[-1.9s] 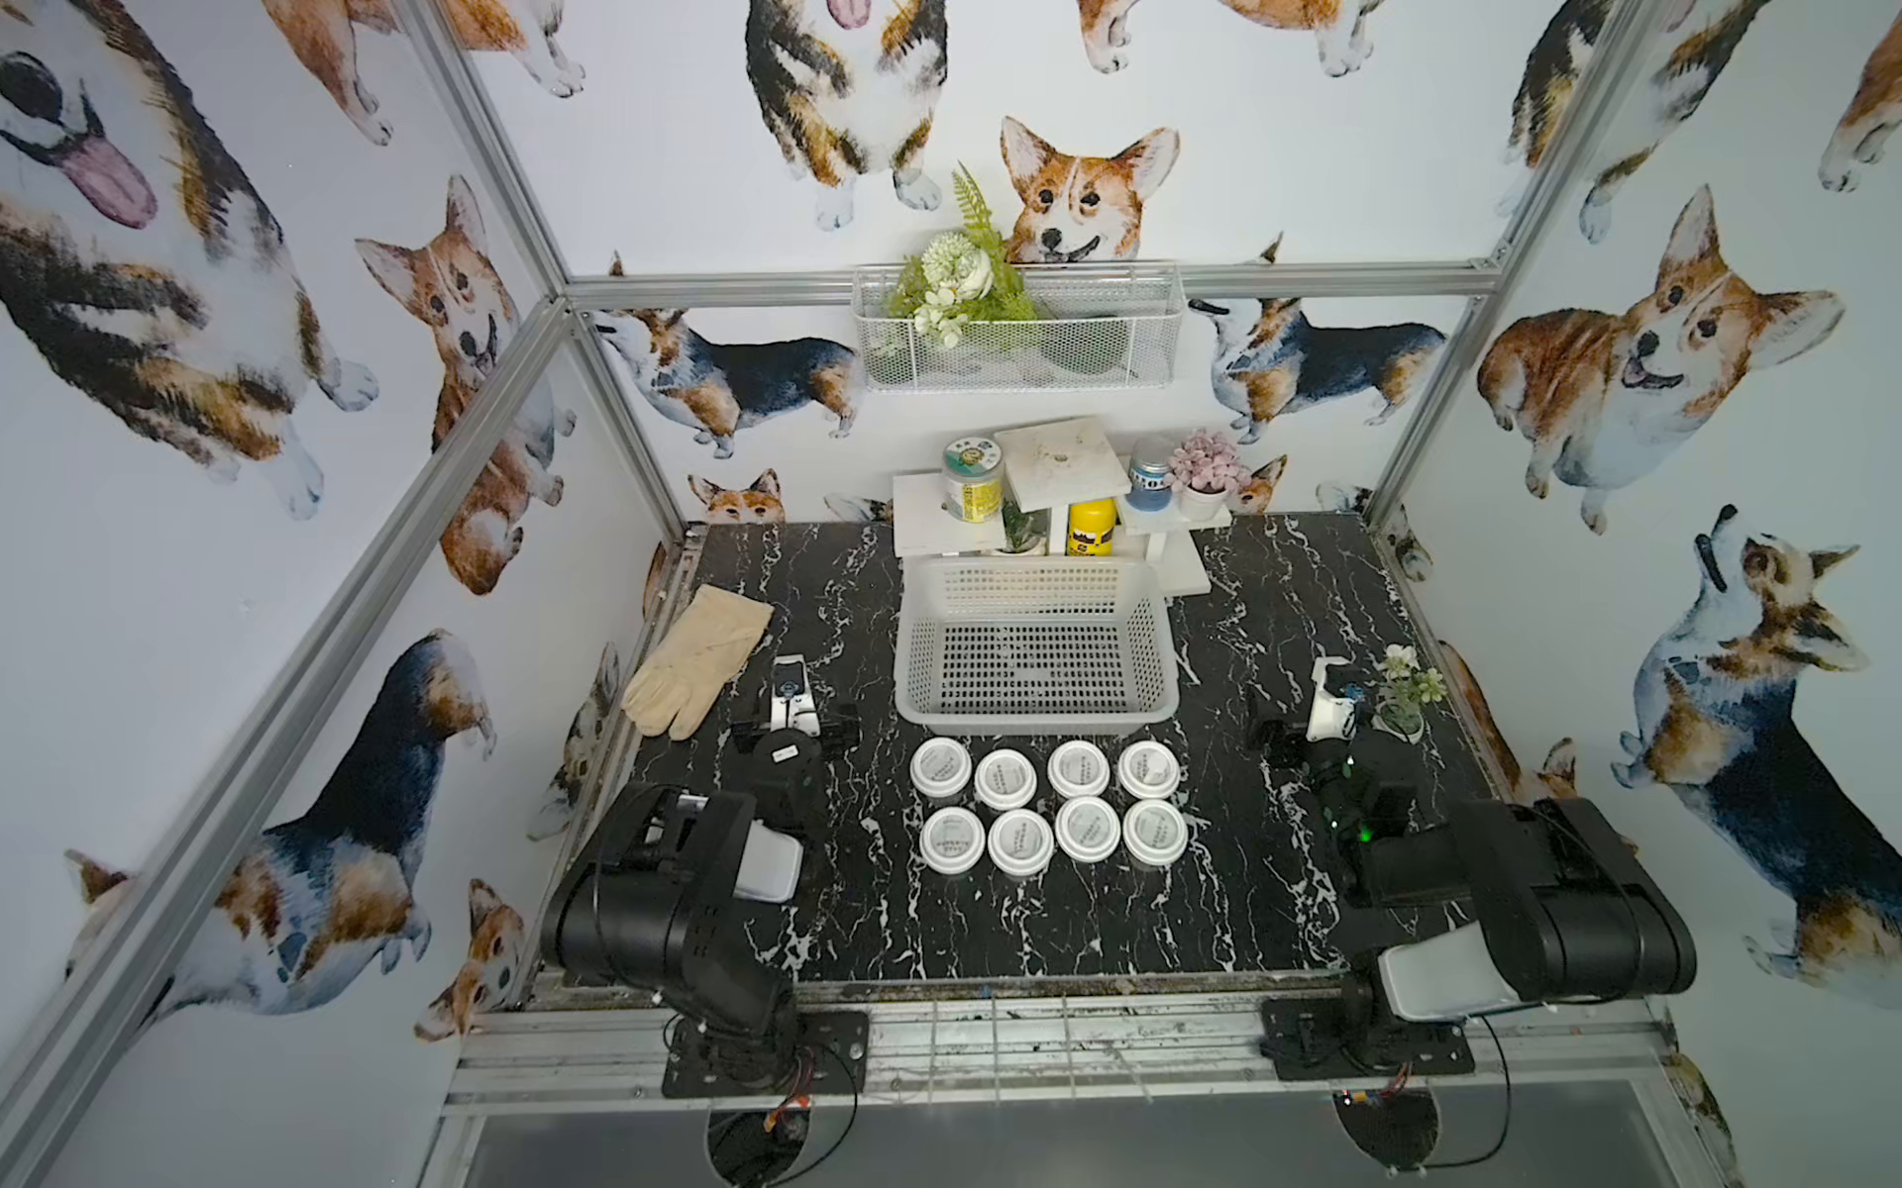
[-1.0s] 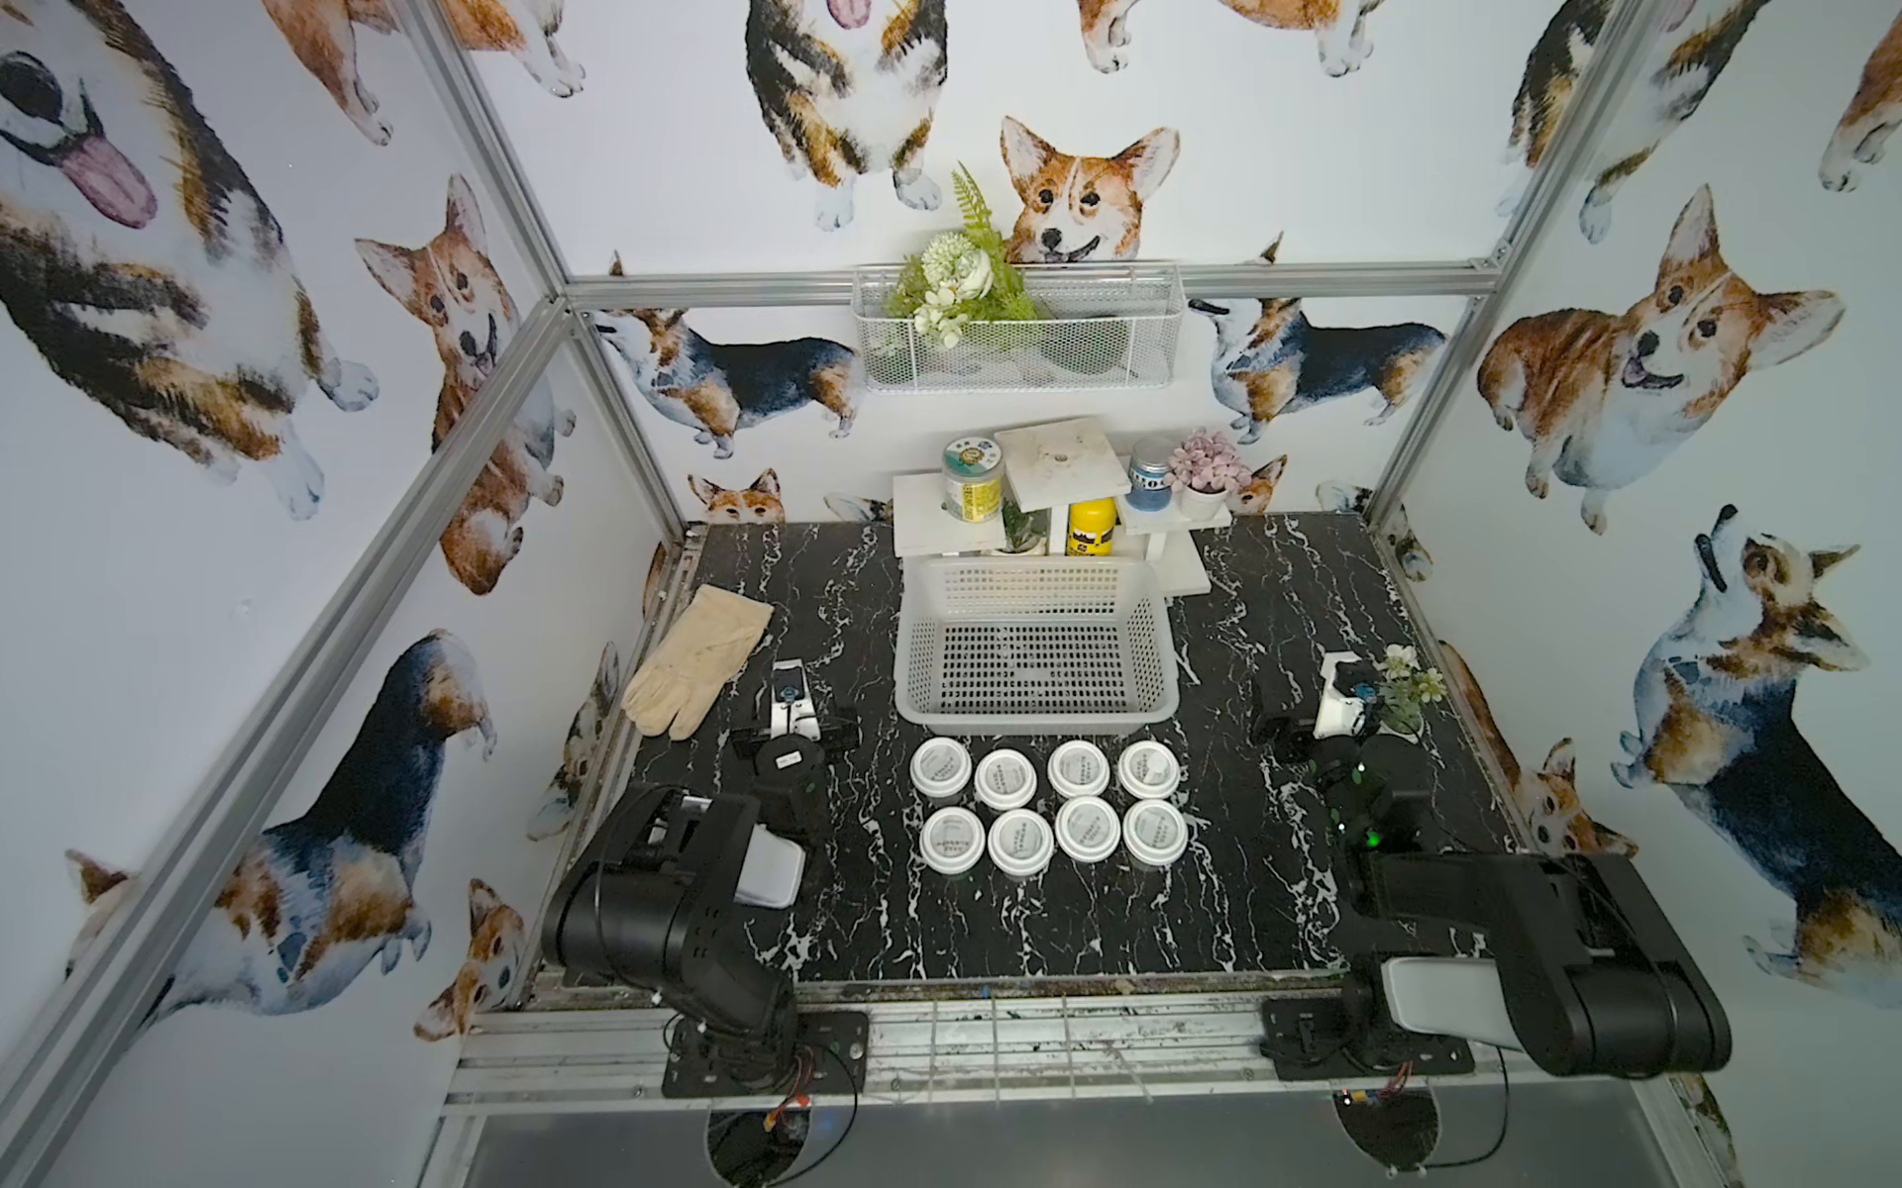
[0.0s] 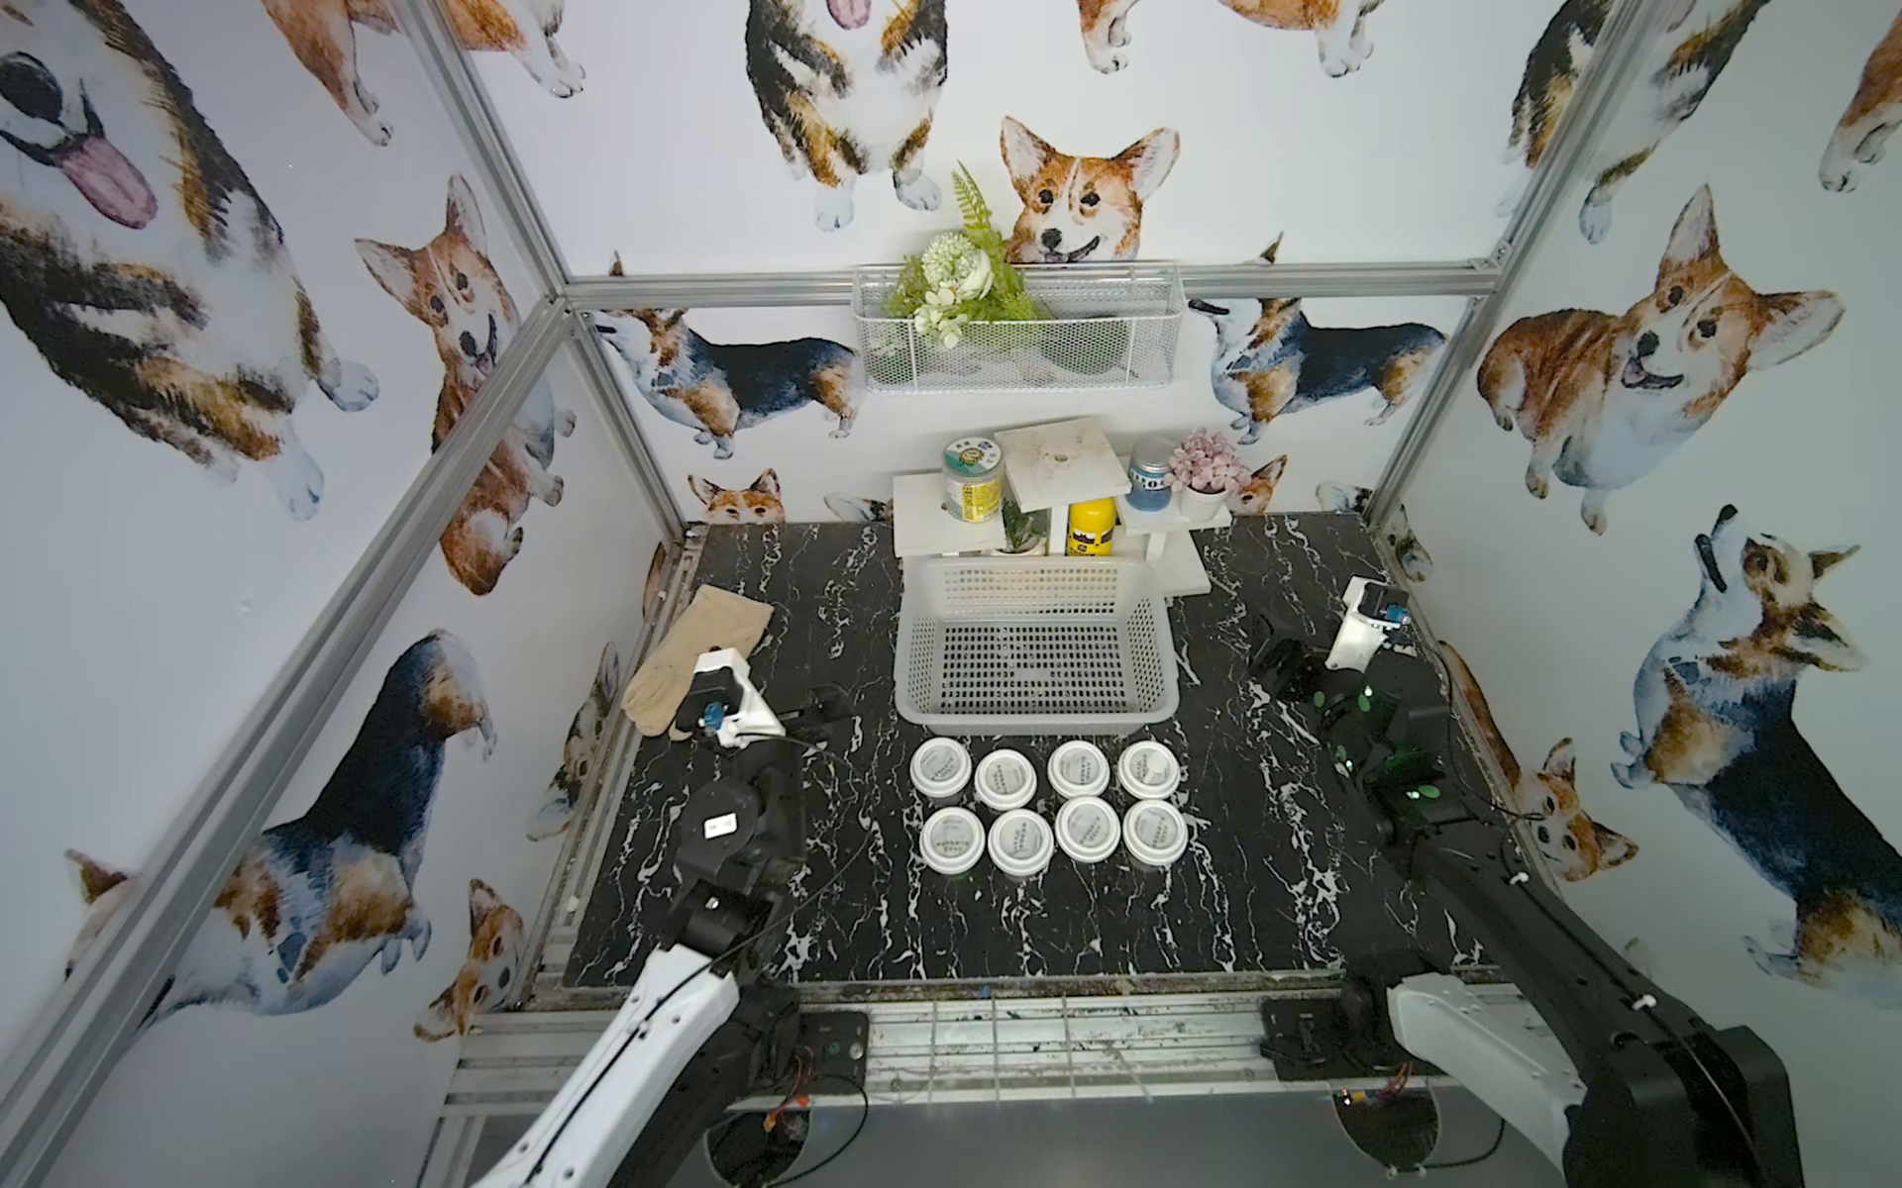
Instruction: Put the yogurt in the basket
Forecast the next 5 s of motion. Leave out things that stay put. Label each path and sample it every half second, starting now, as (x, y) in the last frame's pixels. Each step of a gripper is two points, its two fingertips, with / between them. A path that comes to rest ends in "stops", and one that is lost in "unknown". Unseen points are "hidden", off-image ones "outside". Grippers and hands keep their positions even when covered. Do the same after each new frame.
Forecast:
robot's left gripper: (725, 649)/(815, 630) (802, 662)/(883, 659) (822, 719)/(889, 707) (867, 696)/(937, 697) (884, 711)/(936, 714) (901, 765)/(953, 768) stops
robot's right gripper: (1259, 611)/(1329, 623) (1187, 653)/(1244, 661) (1146, 671)/(1211, 672) (1137, 672)/(1204, 671) (1125, 677)/(1193, 672) (1117, 678)/(1184, 673) stops

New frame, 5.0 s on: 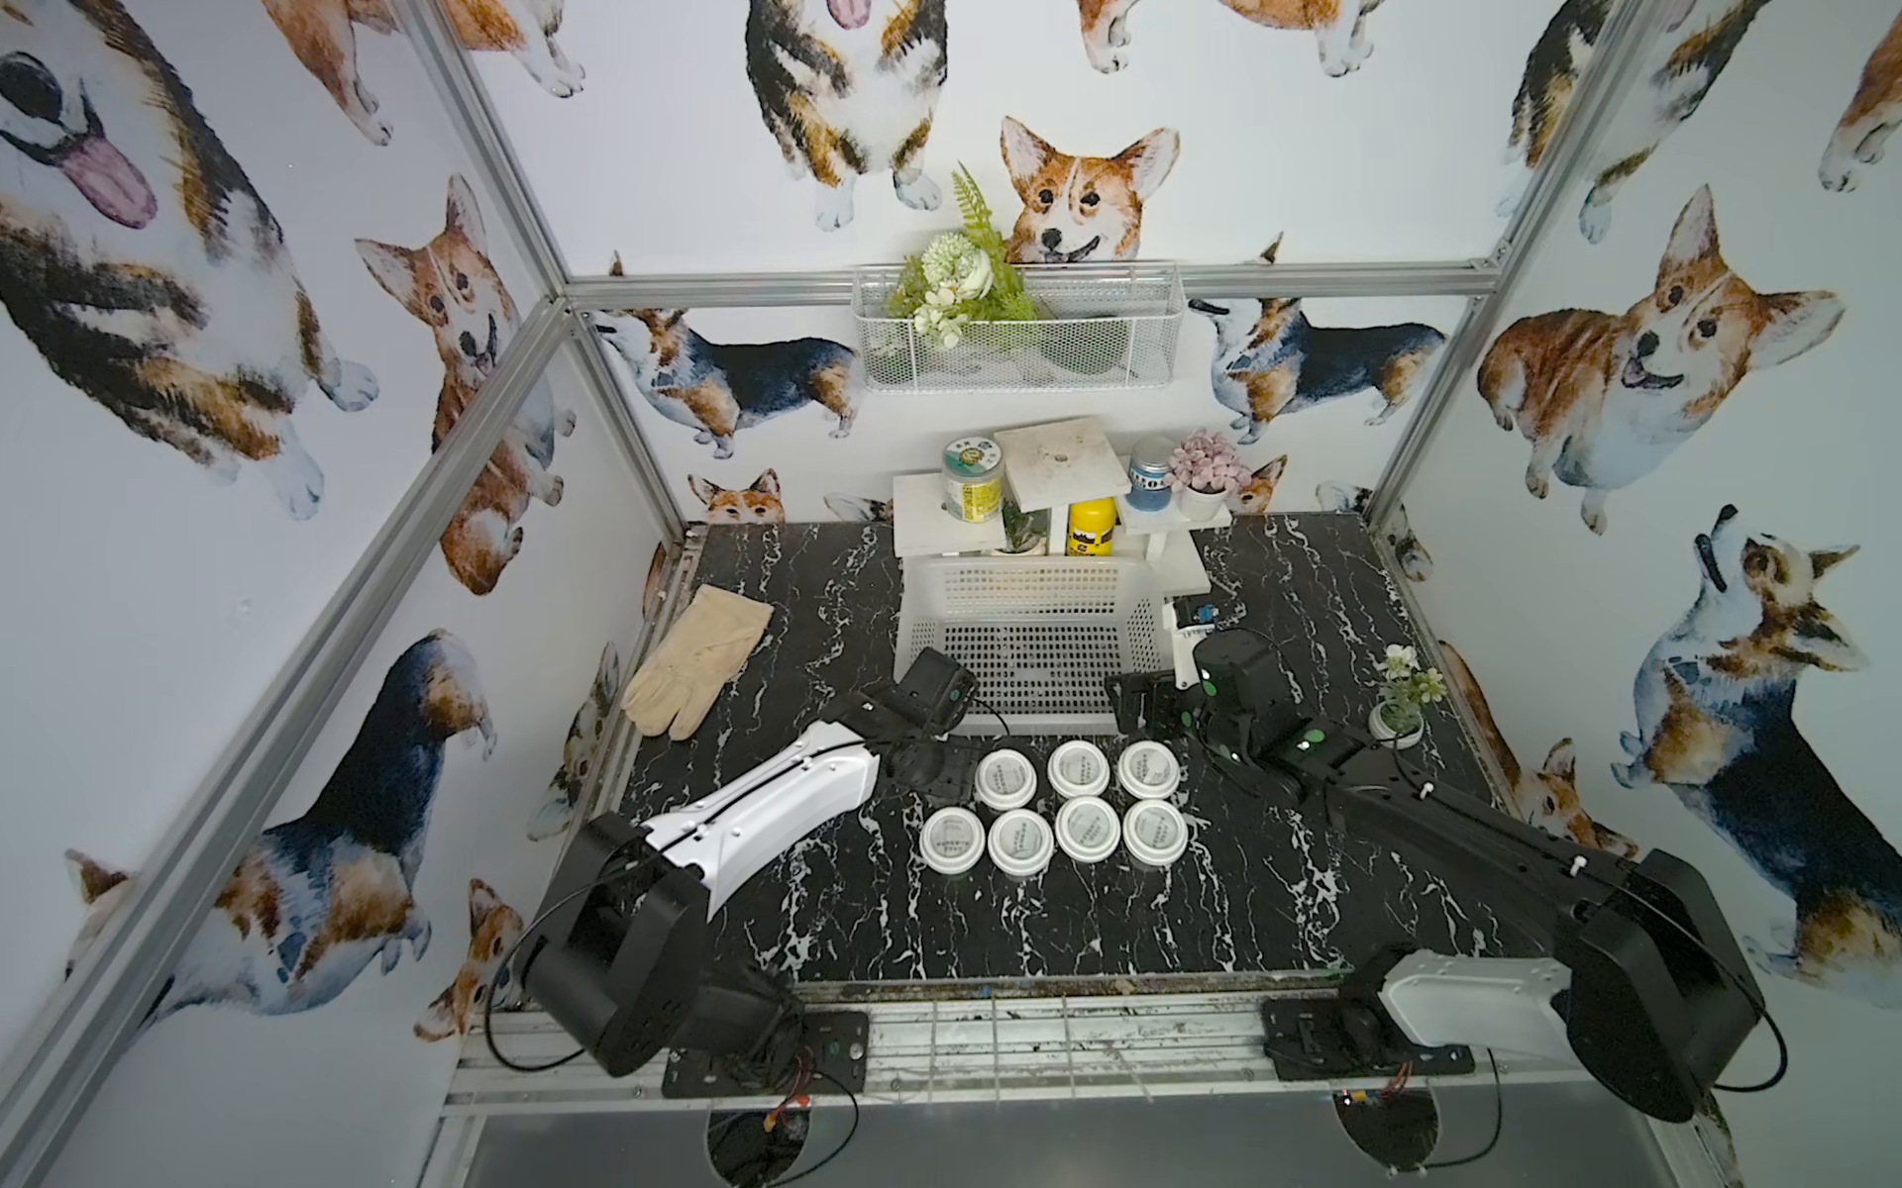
white-lidded yogurt bottle: (942, 772) (940, 770) (933, 766) (930, 751) (963, 659) (962, 645) (961, 632) (960, 618) stops
robot's left gripper: (912, 763)/(964, 773) (916, 762)/(960, 771) (902, 752)/(947, 762) (901, 732)/(947, 743) (939, 647)/(983, 659) (942, 594)/(982, 606) (948, 588)/(984, 596) (943, 608)/(979, 616) (942, 610)/(979, 617) (932, 611)/(971, 618) (935, 592)/(993, 603)

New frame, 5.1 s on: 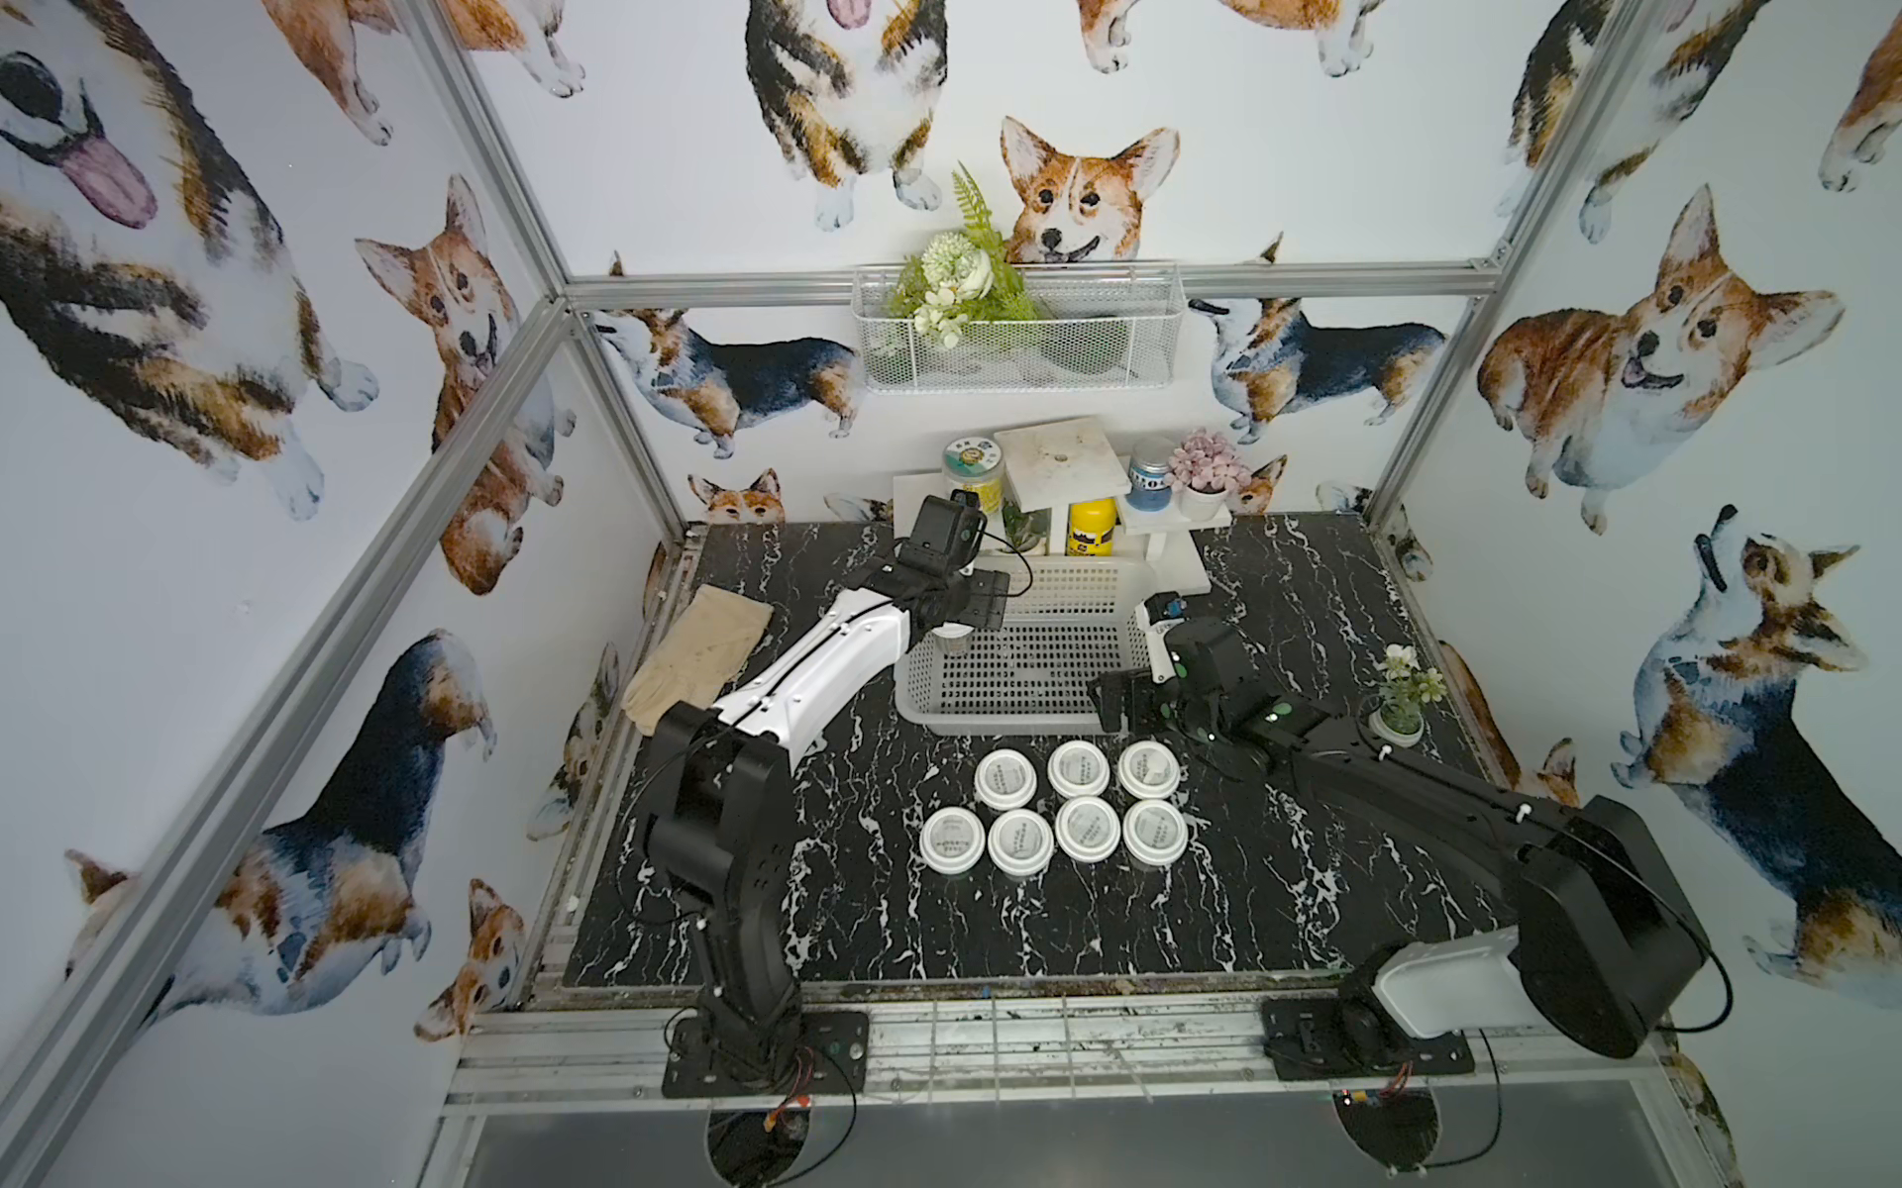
white-lidded green yogurt bottle: (951, 841) (951, 841) (951, 841) (951, 841) (951, 841) (951, 841) (951, 841) (947, 844) (938, 848) (924, 820) (972, 680)
robot's left gripper: (935, 584)/(996, 595) (879, 653)/(943, 651) (796, 699)/(847, 679) (784, 705)/(827, 680) stops
robot's right gripper: (1090, 687)/(1155, 676) (1072, 702)/(1137, 683) (1020, 776)/(1086, 743) (955, 843)/(1009, 799) (943, 865)/(985, 827) (935, 862)/(979, 822) (930, 852)/(972, 815) (924, 857)/(970, 816) (928, 855)/(966, 819) (911, 818)/(950, 783) (977, 656)/(1023, 632)

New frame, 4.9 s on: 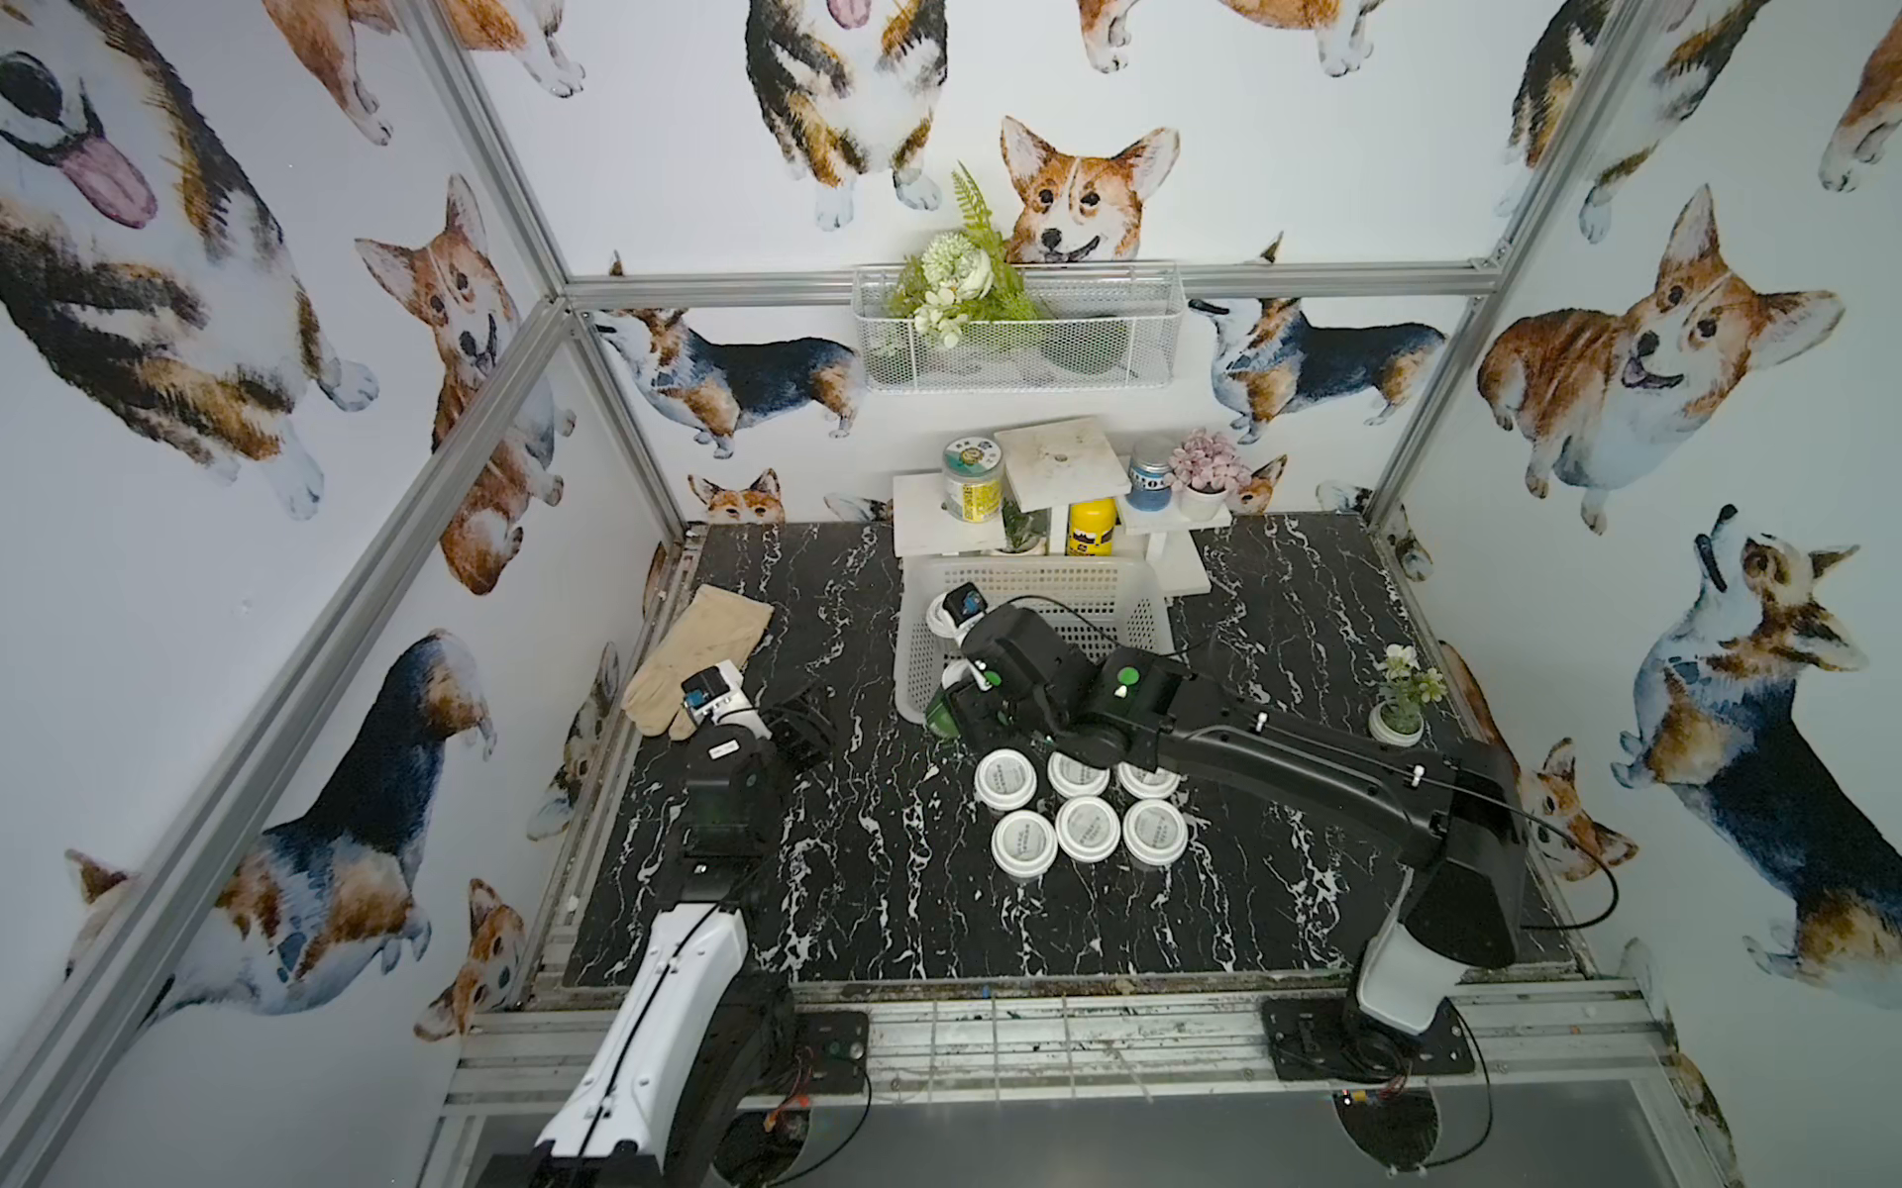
white-lidded green yogurt bottle: (957, 701) (1013, 621) stops
robot's right gripper: (947, 700)/(990, 673) (1001, 613)/(1043, 594) (988, 606)/(1024, 584) (992, 613)/(1030, 587) (983, 622)/(1030, 589) (983, 613)/(1037, 579) (1041, 611)/(1082, 607) (1021, 621)/(1053, 623) (1006, 623)/(1035, 625) stops

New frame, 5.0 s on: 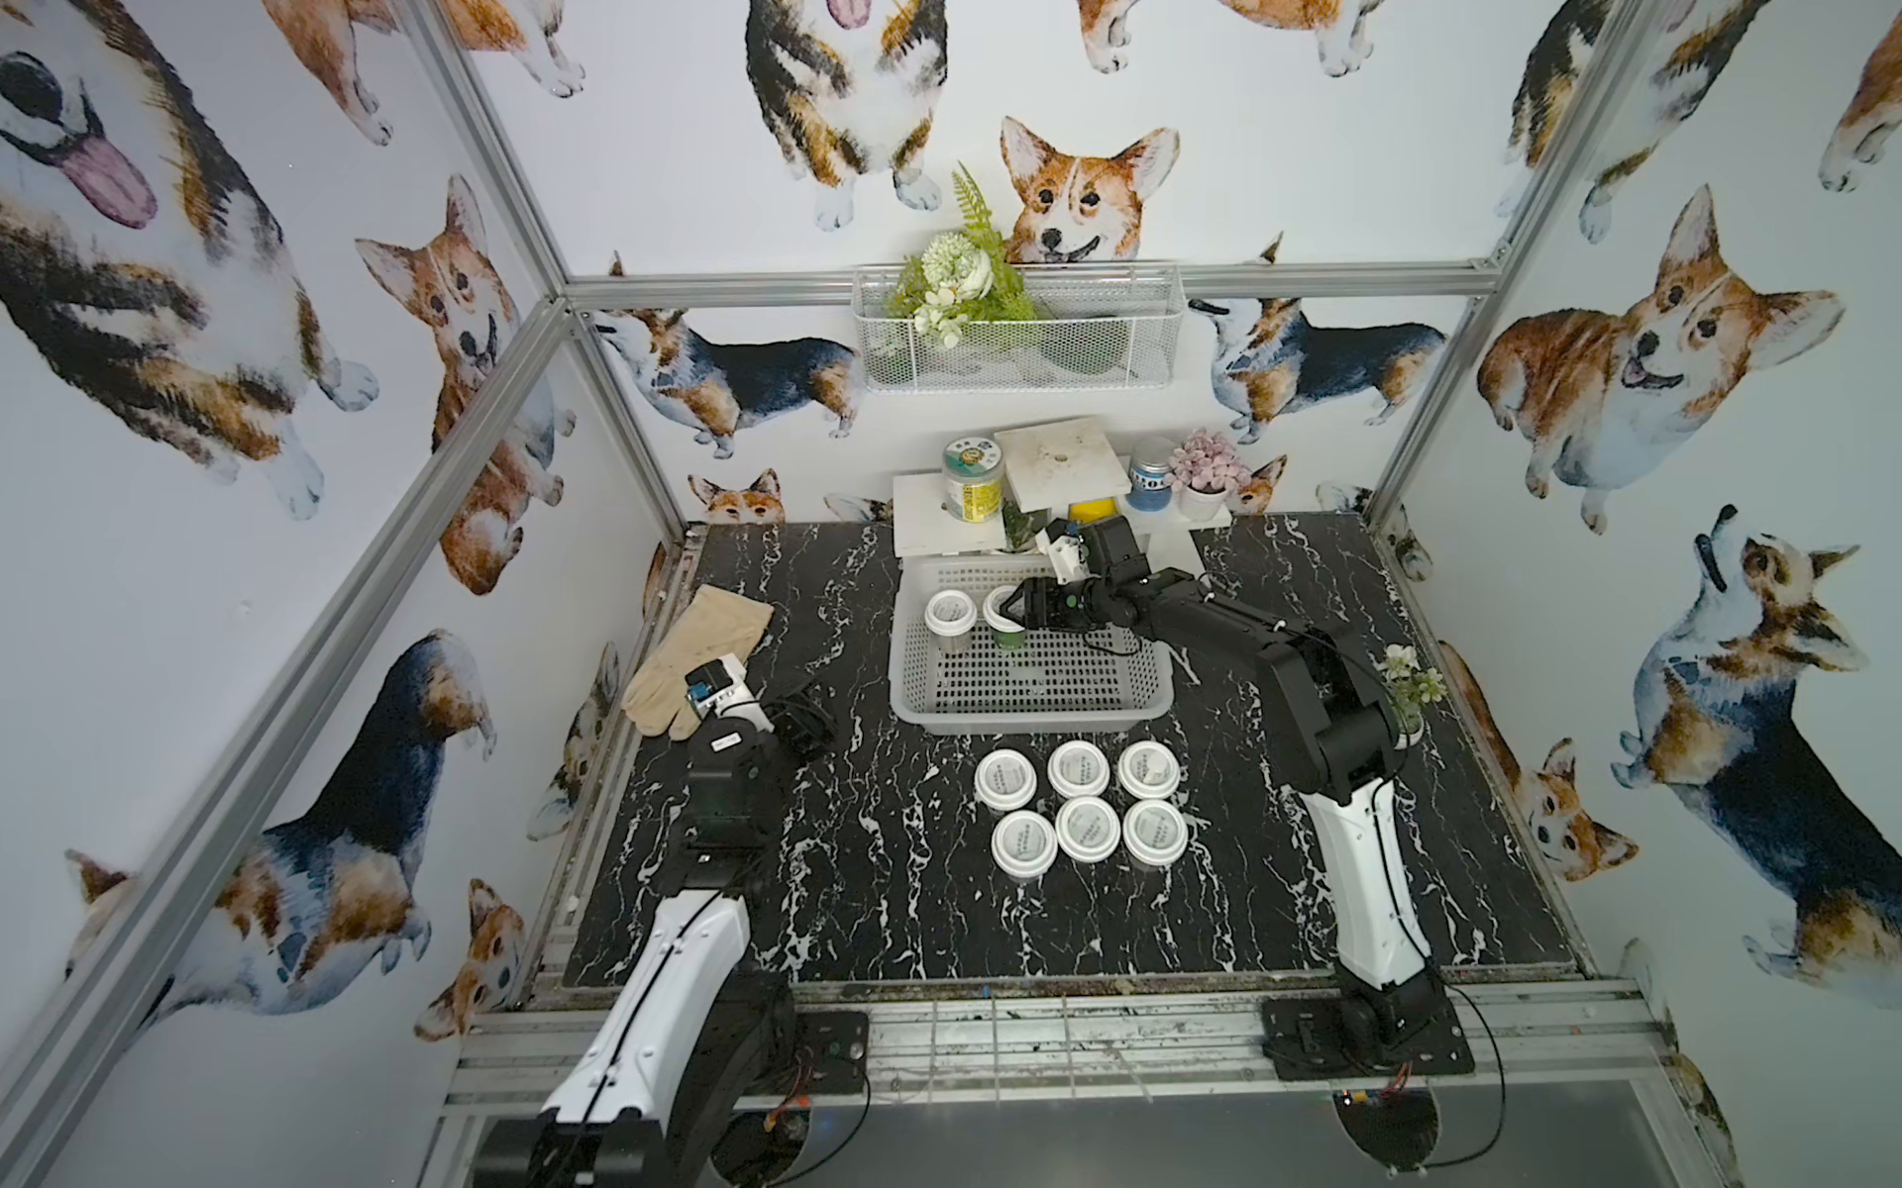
robot's right gripper: (1001, 611)/(1031, 613) (998, 608)/(1028, 611) (995, 596)/(1032, 599) (999, 593)/(1037, 595) (995, 599)/(1031, 601) (995, 598)/(1037, 599) (983, 671)/(1041, 643) (971, 768)/(1029, 732) (970, 785)/(1026, 752) stops

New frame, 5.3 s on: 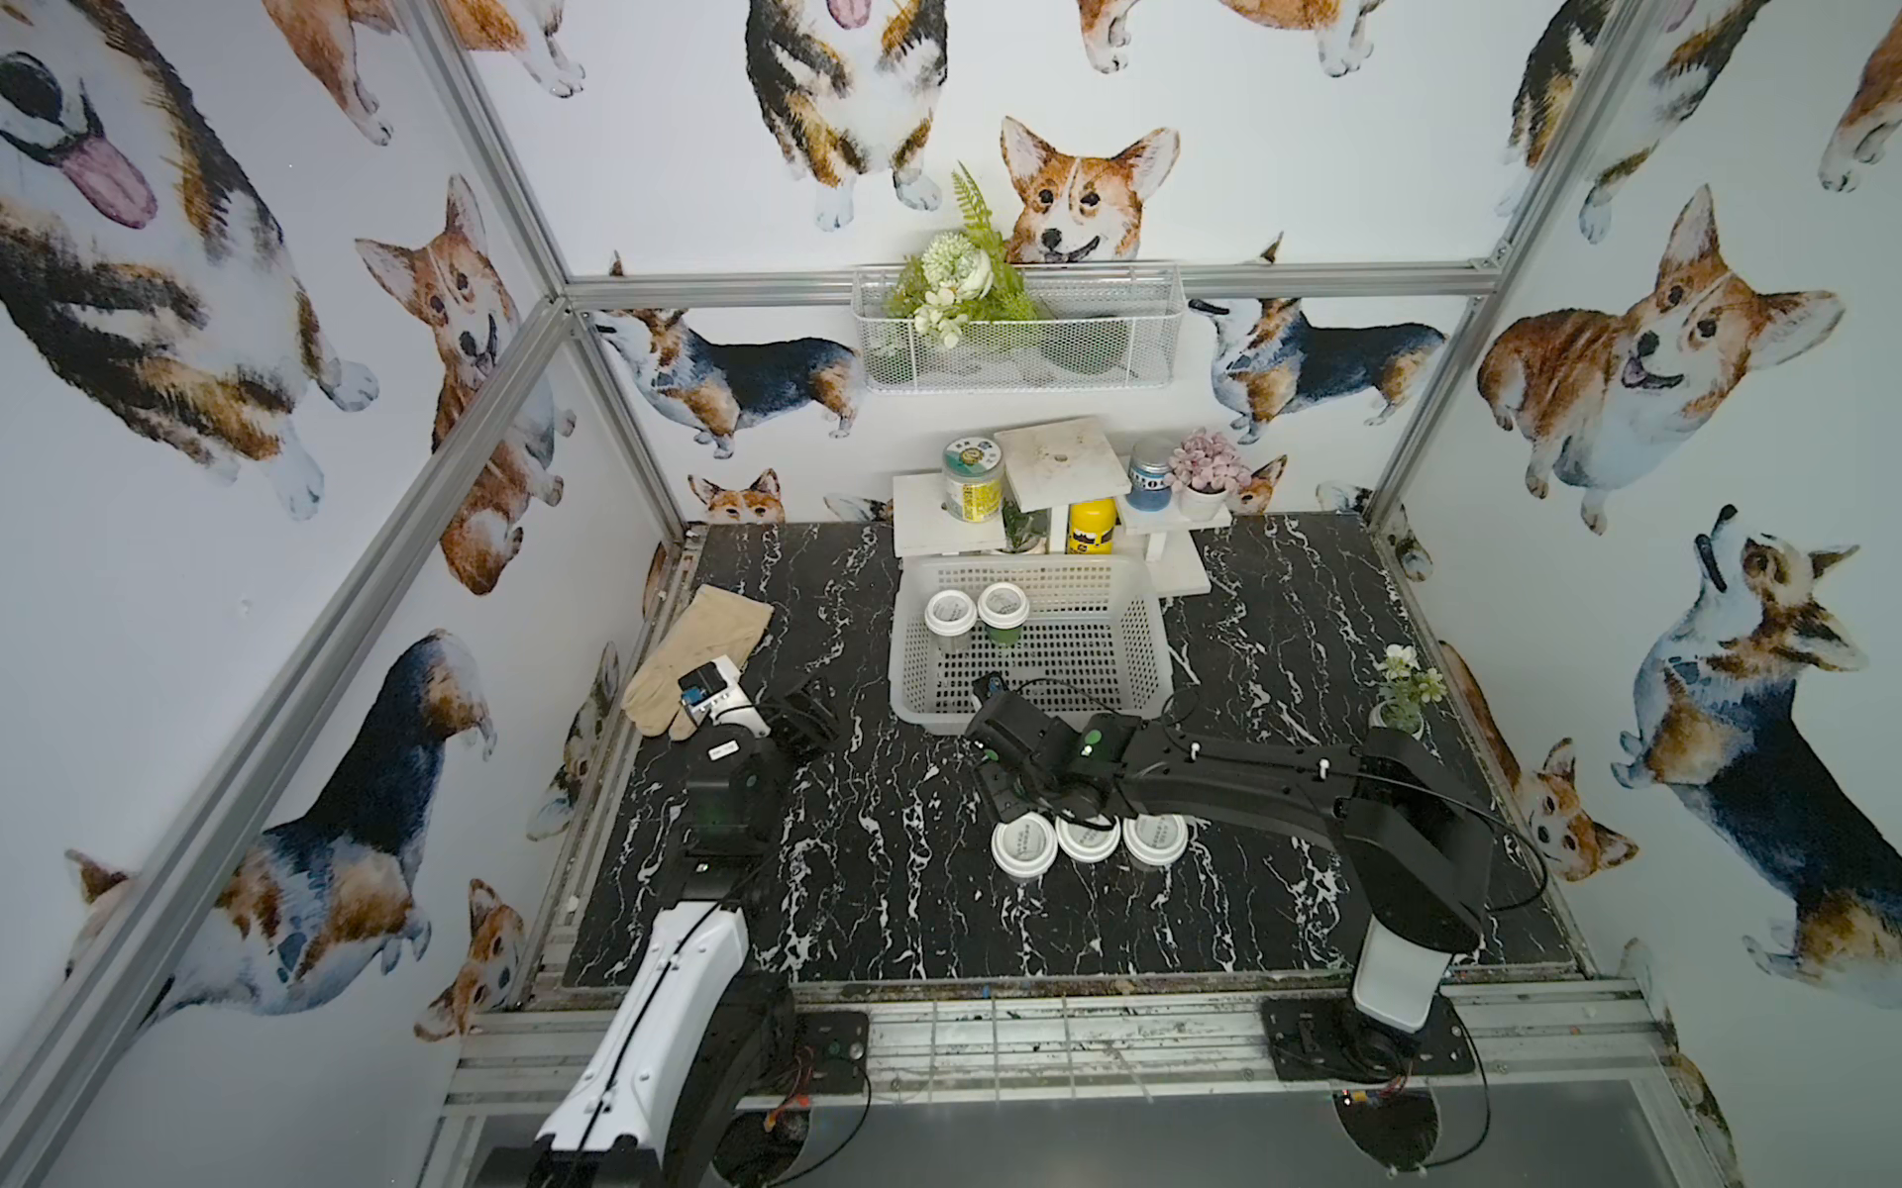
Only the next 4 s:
white-lidded yogurt bottle: (1004, 781) (995, 772) (988, 740) (1005, 687) (1049, 637) (1065, 612) stops
robot's right gripper: (981, 785)/(1025, 762) (977, 774)/(1020, 751) (957, 749)/(1004, 725) (985, 671)/(1035, 653) (1032, 630)/(1081, 615) (1048, 603)/(1094, 592) (1044, 596)/(1088, 586) stops

